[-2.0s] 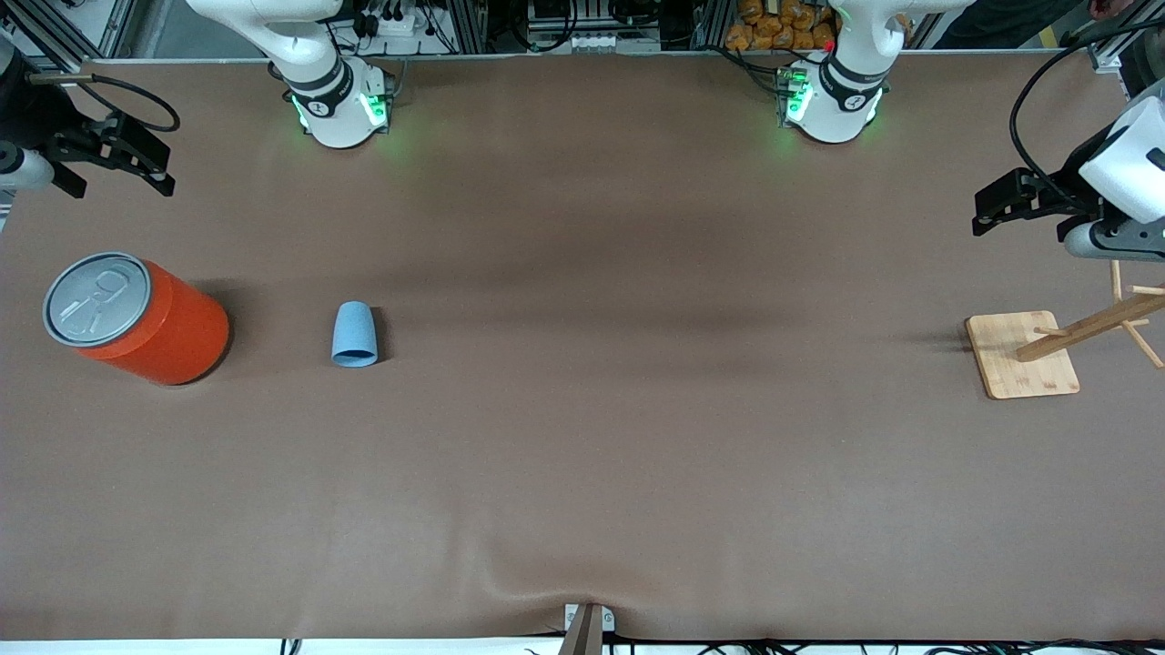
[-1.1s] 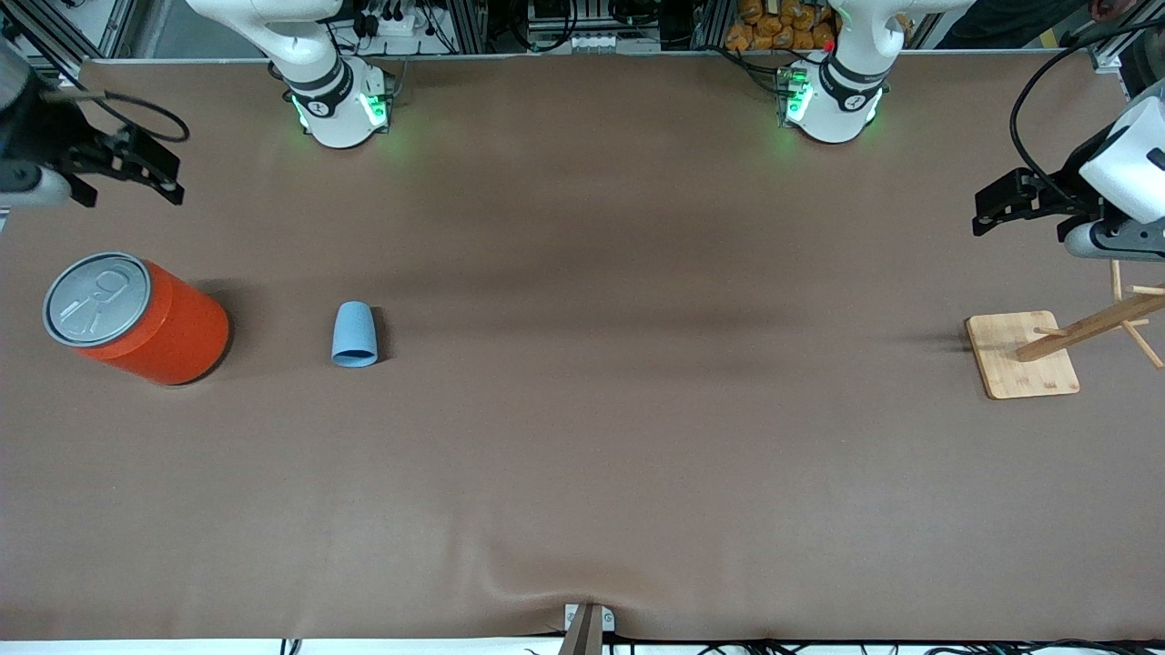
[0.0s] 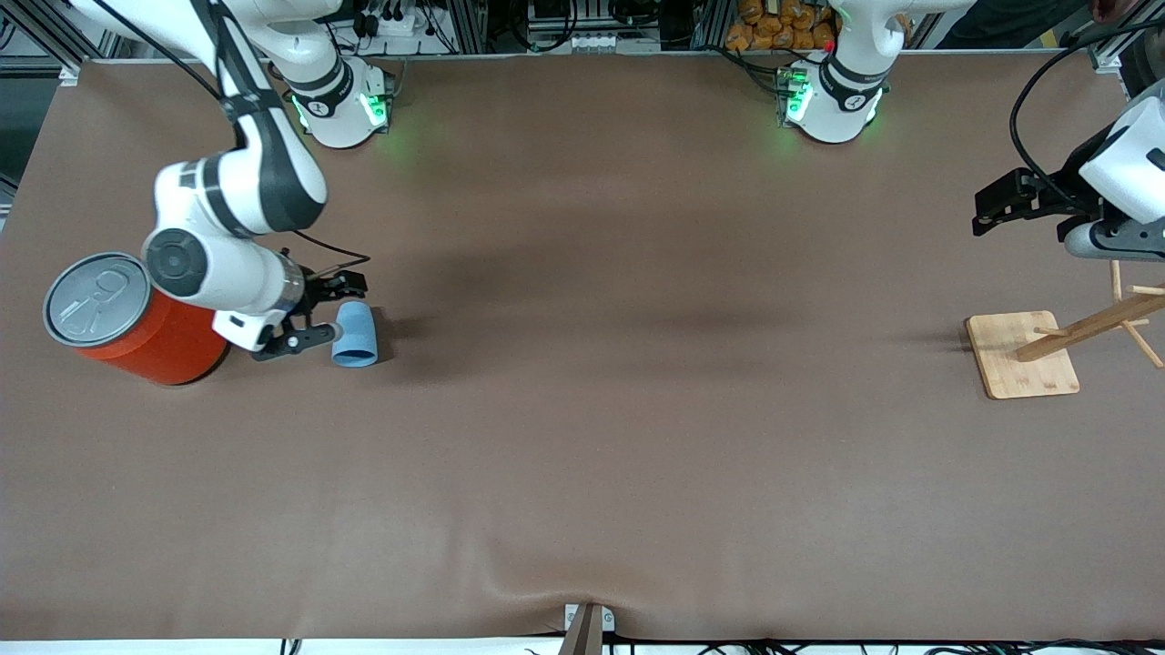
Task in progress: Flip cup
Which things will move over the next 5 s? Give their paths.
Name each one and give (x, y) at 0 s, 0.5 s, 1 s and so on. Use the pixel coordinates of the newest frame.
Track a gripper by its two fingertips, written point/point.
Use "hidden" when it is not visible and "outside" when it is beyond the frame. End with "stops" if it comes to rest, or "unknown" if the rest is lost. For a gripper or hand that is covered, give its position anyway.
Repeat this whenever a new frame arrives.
blue cup: (355, 335) (355, 335) (357, 339) (357, 348) (443, 367) (577, 356) (618, 336) (629, 327) stops
robot's right gripper: (309, 308)/(358, 293) (324, 329)/(368, 310) (323, 336)/(366, 319) (332, 342)/(367, 329) (386, 367)/(423, 344) (555, 365)/(575, 329) (616, 352)/(616, 315) (623, 344)/(620, 310) stops

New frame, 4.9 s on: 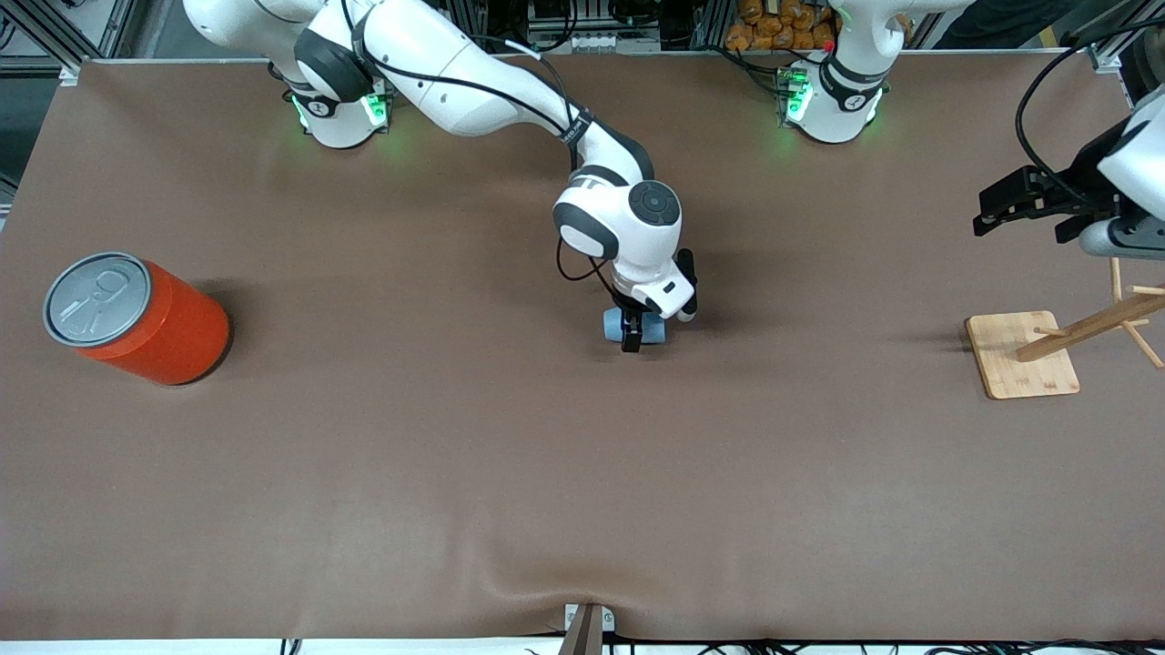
robot's left gripper: (980, 231)/(1055, 236) (994, 299)/(1055, 299) (1005, 322)/(1045, 316) (869, 317)/(907, 315) (707, 322)/(750, 316) (640, 339)/(680, 326) (625, 334)/(665, 320) (623, 338)/(662, 320) (631, 331)/(643, 325) (635, 332)/(638, 330) (723, 382)/(727, 381)
robot's right gripper: (627, 348)/(625, 306) (616, 325)/(617, 280) (512, 372)/(536, 319) (267, 394)/(326, 341) (113, 349)/(190, 307) (95, 211)/(177, 212) (87, 186)/(165, 189) (48, 194)/(126, 197) (38, 196)/(115, 200) stops

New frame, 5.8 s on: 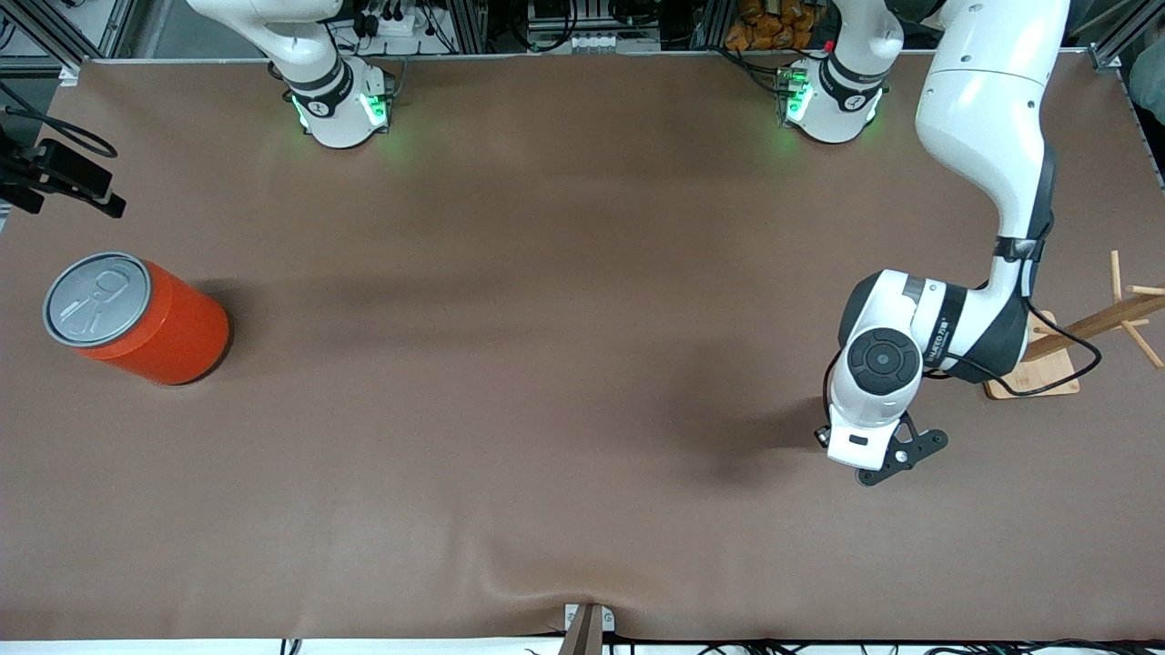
robot's left gripper: (849, 434)/(853, 432) (852, 442)/(855, 439) (850, 442)/(852, 439) (855, 444)/(857, 441) (853, 441)/(854, 438) (851, 441)/(853, 437) (849, 441)/(851, 436) (841, 455)/(860, 418) (859, 448)/(892, 404) (878, 432)/(923, 395) (892, 406)/(945, 377)
robot's right gripper: (42, 207)/(118, 211) (49, 203)/(125, 207) (64, 220)/(138, 223) stops

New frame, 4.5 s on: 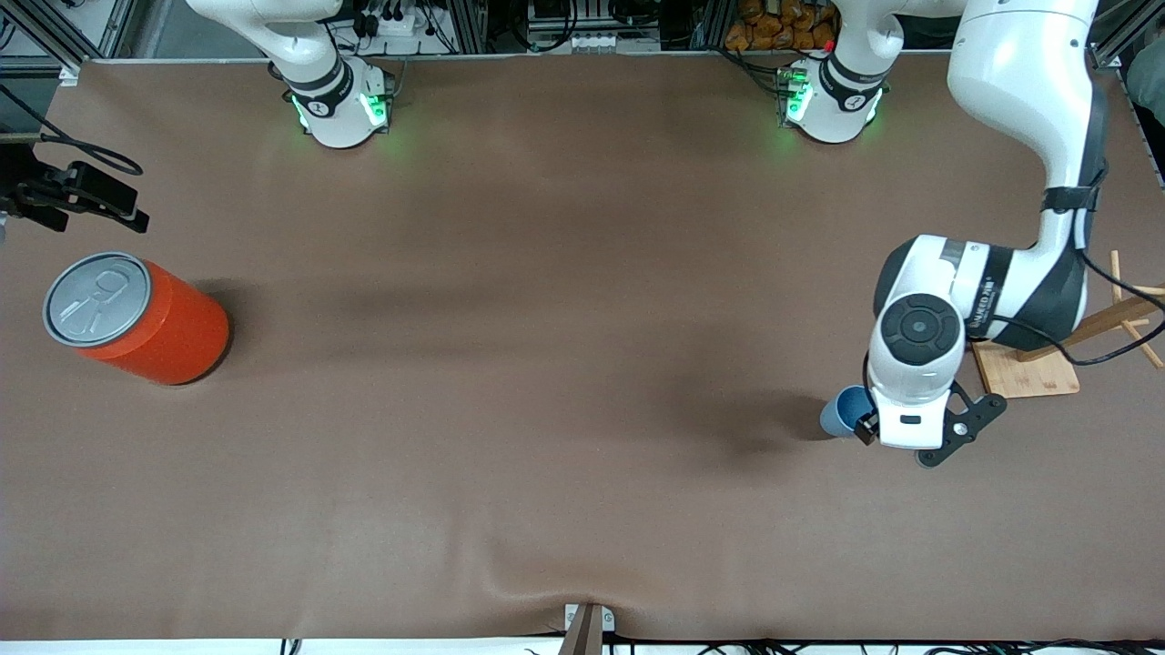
robot's left gripper: (878, 433)/(922, 395) (891, 407)/(945, 377) (905, 374)/(965, 356) (921, 337)/(981, 334) (924, 314)/(990, 313) (976, 287)/(1050, 284) (986, 262)/(1067, 260) (980, 227)/(1062, 232) (1002, 194)/(1081, 205) (993, 212)/(1074, 218) (985, 213)/(1066, 218)

